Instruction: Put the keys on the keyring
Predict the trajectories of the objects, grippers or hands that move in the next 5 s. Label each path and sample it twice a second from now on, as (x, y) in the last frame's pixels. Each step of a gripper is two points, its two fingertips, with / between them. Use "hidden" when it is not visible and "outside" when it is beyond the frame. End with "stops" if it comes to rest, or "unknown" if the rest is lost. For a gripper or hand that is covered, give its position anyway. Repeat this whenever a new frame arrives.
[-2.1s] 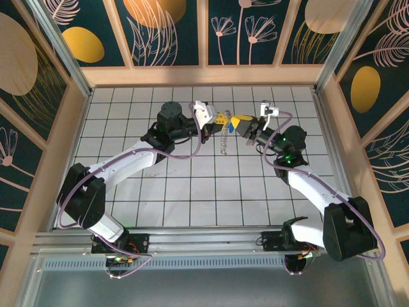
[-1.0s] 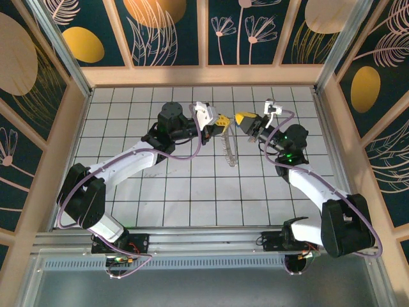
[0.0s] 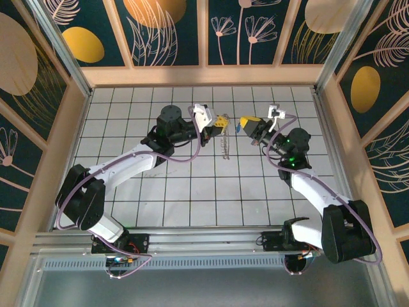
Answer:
large metal keyring: (226, 136) (221, 137) (216, 138) (211, 139) (212, 141) (213, 143) (210, 141) (211, 141) (212, 142) stops
key with blue tag: (239, 126) (234, 141) (230, 157) (225, 172) (225, 174) (226, 174) (226, 175) (226, 175) (226, 175) (226, 175) (227, 165)
robot's left gripper: (227, 122)/(227, 123) (219, 122)/(219, 122) (212, 125)/(212, 125) stops
robot's right gripper: (242, 118)/(242, 118) (237, 142)/(237, 142) (231, 159)/(231, 159) (229, 166)/(229, 166) (228, 166)/(228, 166) (226, 167)/(229, 167) (225, 167)/(228, 167) (223, 168)/(229, 168) (224, 168)/(228, 168) (225, 168)/(226, 168) (227, 156)/(227, 156)

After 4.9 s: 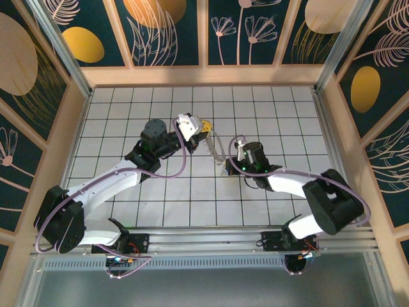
large metal keyring: (214, 142) (217, 142) (220, 143) (223, 143) (224, 141) (223, 138) (224, 140) (224, 141) (224, 140) (224, 138) (226, 142)
key with blue tag: (225, 171) (235, 144) (241, 130) (241, 130) (235, 129) (229, 132) (229, 130) (229, 129) (232, 126) (235, 128) (235, 129)
robot's left gripper: (210, 125)/(211, 125) (213, 126)/(213, 127) (220, 125)/(220, 125) (223, 125)/(224, 126) (224, 124)/(224, 125) stops
robot's right gripper: (227, 162)/(227, 162) (241, 132)/(241, 132) (244, 121)/(244, 121) (244, 121)/(244, 121) (237, 123)/(237, 122) (232, 124)/(232, 124) (231, 123)/(231, 123) (231, 121)/(231, 121) (237, 118)/(237, 118) (237, 120)/(237, 120) (239, 121)/(239, 121)

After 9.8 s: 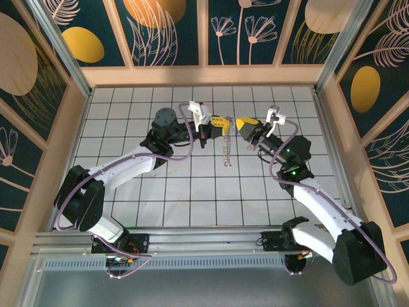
robot's right gripper: (238, 119)/(238, 119) (244, 119)/(244, 119) (241, 124)/(241, 124) (236, 122)/(236, 122) (233, 118)/(233, 118) (232, 116)/(232, 116) (233, 114)/(233, 114) (234, 116)/(234, 116) (234, 119)/(234, 119) (230, 123)/(230, 123) (229, 124)/(229, 124)

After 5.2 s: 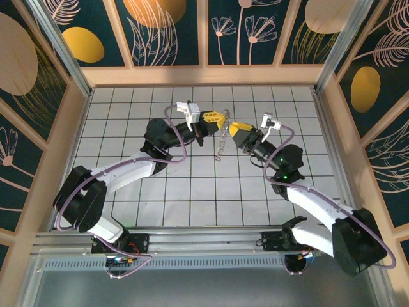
robot's right gripper: (231, 125)/(233, 123) (241, 125)/(244, 122) (236, 124)/(240, 122) (232, 126)/(235, 124) (232, 127)/(233, 126) (241, 121)/(243, 119) (237, 113)/(238, 112) (234, 113)/(235, 112) (233, 114)/(233, 113) (232, 114)/(232, 114) (227, 120)/(227, 120)

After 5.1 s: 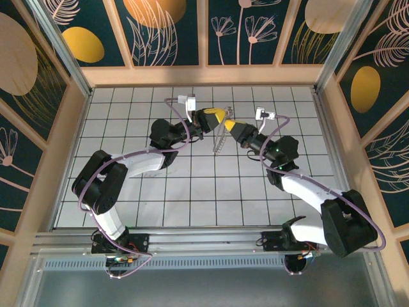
robot's right gripper: (227, 121)/(227, 121) (238, 123)/(239, 122) (234, 116)/(235, 116) (233, 115)/(234, 114) (231, 116)/(231, 115) (229, 117)/(229, 117) (226, 122)/(226, 121) (236, 113)/(238, 111) (229, 105)/(230, 106) (226, 106)/(227, 106) (226, 108)/(227, 108)

